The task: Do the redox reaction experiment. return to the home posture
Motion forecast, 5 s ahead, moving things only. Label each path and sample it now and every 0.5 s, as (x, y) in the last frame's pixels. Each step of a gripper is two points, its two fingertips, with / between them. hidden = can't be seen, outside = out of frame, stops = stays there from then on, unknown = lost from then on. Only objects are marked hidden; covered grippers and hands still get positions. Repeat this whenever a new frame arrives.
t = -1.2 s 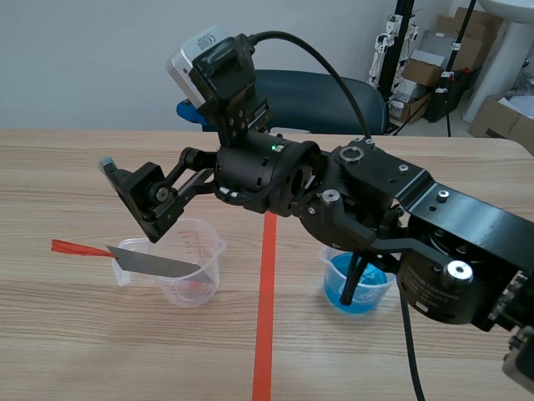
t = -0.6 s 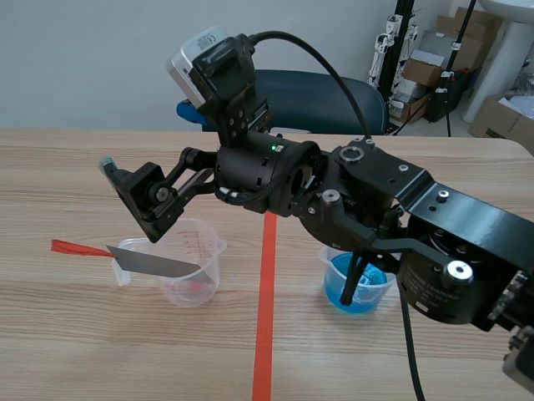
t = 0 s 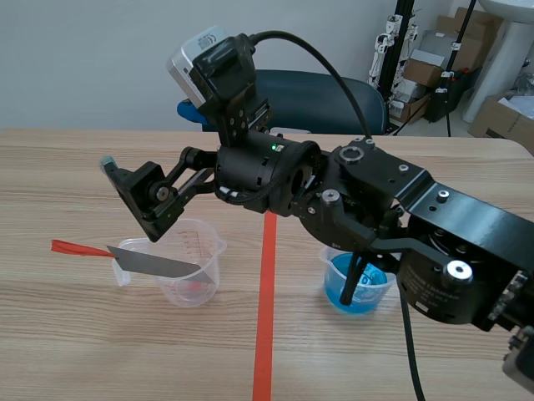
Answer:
robot's left gripper: outside outside outside outside/(10, 234) (30, 162)/(103, 279) (34, 148)/(101, 249) (52, 124)/(113, 217) (73, 155)/(131, 250) (55, 185)/(108, 268) (74, 187)/(123, 268) (74, 189)/(123, 269)
robot's right gripper: (118, 159)/(188, 111) (143, 161)/(211, 112) (159, 181)/(231, 122) (232, 194)/(301, 125) (314, 196)/(382, 134) (345, 199)/(417, 135) (359, 226)/(434, 160) (403, 224)/(480, 158) (418, 222)/(496, 157) (426, 217)/(506, 151) (426, 217)/(506, 151)

